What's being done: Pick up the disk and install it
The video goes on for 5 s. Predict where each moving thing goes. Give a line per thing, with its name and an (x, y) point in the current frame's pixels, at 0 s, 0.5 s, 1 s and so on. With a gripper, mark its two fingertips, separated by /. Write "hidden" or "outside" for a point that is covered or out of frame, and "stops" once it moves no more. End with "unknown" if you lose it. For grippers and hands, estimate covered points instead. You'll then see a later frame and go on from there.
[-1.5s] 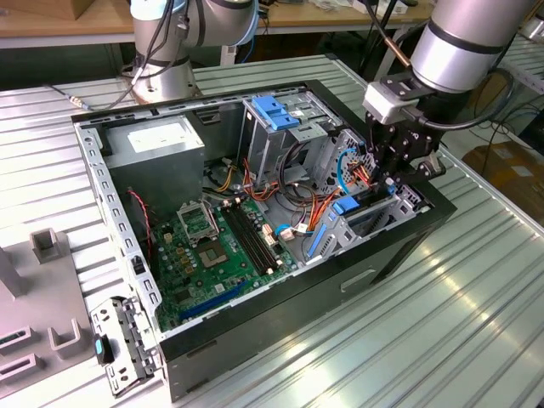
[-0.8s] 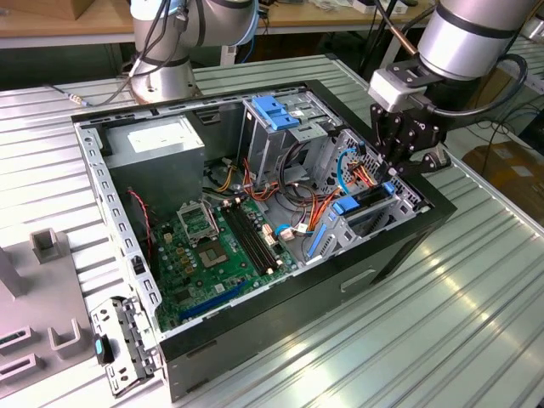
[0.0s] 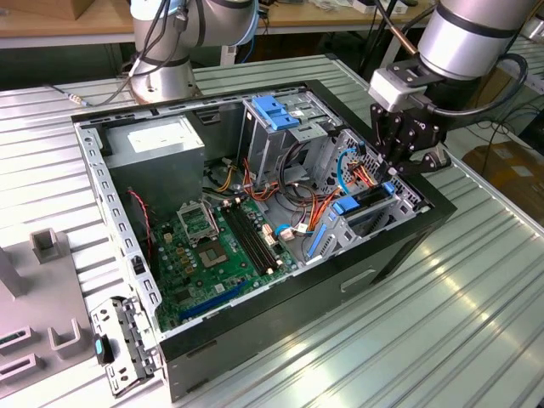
gripper: (384, 177)/(384, 177) (380, 170)/(380, 170) (380, 168)/(380, 168) (377, 167)/(377, 167) (376, 164)/(376, 165) (374, 160)/(375, 160) (369, 150)/(370, 150) (366, 145)/(366, 145) (362, 142)/(362, 142) stops

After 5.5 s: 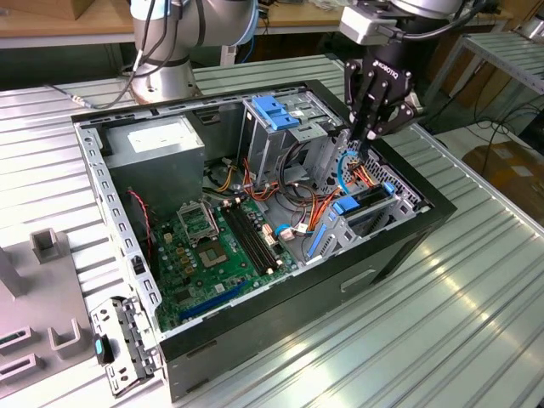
gripper: (355, 139)/(364, 147) (356, 140)/(365, 148) (357, 140)/(366, 148) (358, 138)/(367, 146) (357, 140)/(367, 147) (353, 142)/(362, 149) (357, 149)/(358, 150) (358, 151)/(358, 151) (353, 151)/(363, 157) (357, 155)/(360, 157) (356, 156)/(359, 158)

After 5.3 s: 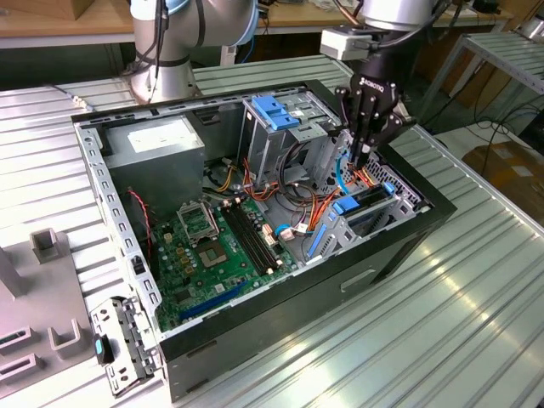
gripper: (358, 161)/(361, 163) (360, 169)/(363, 171) (362, 175)/(365, 177) (365, 179)/(368, 182) (366, 180)/(369, 183) (367, 182)/(370, 185) (366, 182)/(369, 185) stops

